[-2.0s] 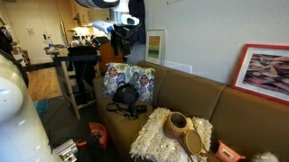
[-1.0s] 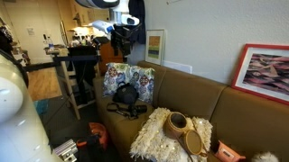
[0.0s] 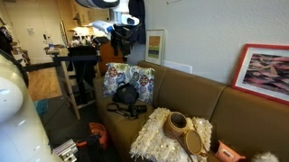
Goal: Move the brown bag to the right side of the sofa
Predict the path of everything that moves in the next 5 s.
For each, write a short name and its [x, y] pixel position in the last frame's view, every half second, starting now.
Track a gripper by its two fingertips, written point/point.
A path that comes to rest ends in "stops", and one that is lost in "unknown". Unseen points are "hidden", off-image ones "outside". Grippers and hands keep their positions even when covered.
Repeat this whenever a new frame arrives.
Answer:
gripper: [126, 61]/[117, 56] [126, 61]/[117, 56] [126, 61]/[117, 56] [126, 61]/[117, 56] [126, 61]/[117, 56] [126, 61]/[117, 56] [126, 62]/[118, 57] [142, 71]/[133, 66] [165, 93]/[153, 86] [189, 106]/[173, 100] [184, 121]/[169, 114]

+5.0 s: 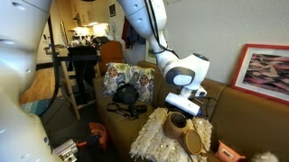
brown woven bag with lid: [182, 132] [182, 132] [182, 132] [182, 132] [182, 133] [187, 135] [199, 133] [211, 131] [227, 140] [245, 158] hidden
gripper: [184, 121]/[169, 114] [176, 123]/[163, 116] [172, 125]/[159, 119] [170, 127]/[162, 123] [171, 126]/[164, 122] [169, 124]/[166, 123] [175, 118]/[173, 117] [189, 107]/[187, 106] [208, 119]/[205, 117] [226, 144]/[223, 141] outside

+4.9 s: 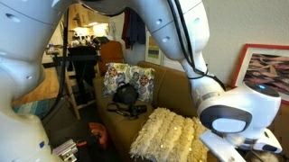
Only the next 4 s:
gripper: outside outside outside outside outside outside/[200, 156] outside/[199, 150] [214, 155]/[197, 141] [213, 153]/[195, 139]

